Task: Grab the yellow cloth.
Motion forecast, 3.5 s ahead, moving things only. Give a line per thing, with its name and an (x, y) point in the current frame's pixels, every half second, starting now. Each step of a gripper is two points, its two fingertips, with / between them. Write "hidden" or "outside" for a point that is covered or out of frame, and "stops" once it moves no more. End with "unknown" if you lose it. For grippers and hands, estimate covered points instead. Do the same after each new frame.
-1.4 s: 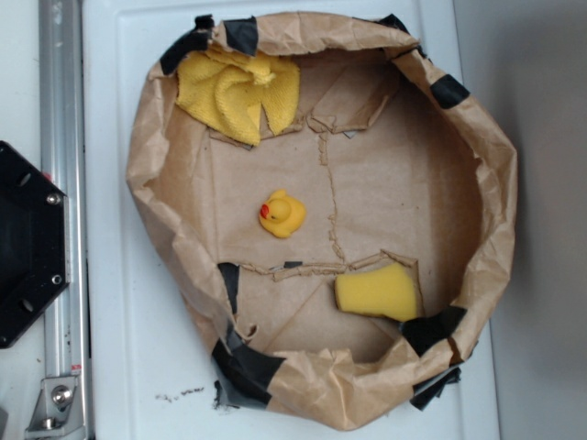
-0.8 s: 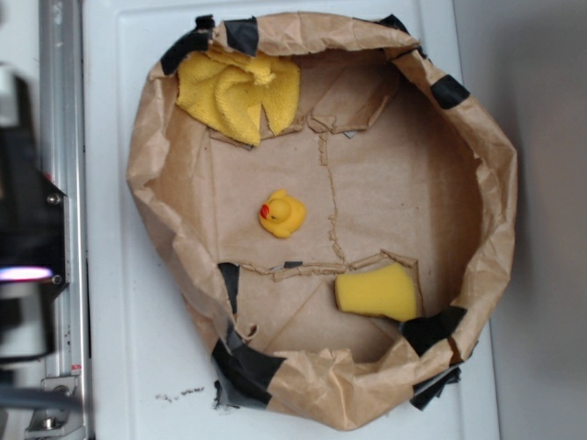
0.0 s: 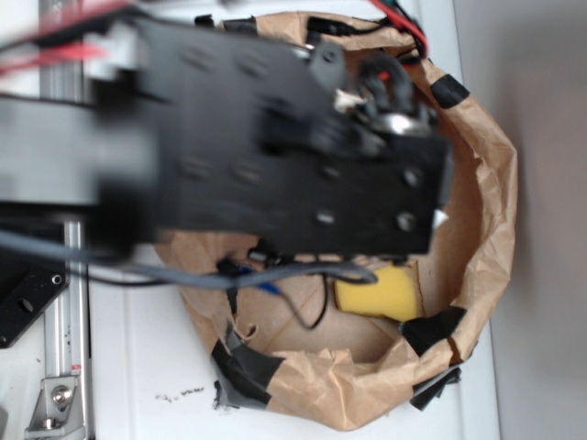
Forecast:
black robot gripper: (350, 115)/(298, 229) (310, 126)/(273, 226) (268, 78)/(238, 170) (255, 63)/(230, 144) (255, 66)/(233, 137) (249, 78)/(239, 108) (248, 81)/(242, 97) (251, 87)/(251, 105)

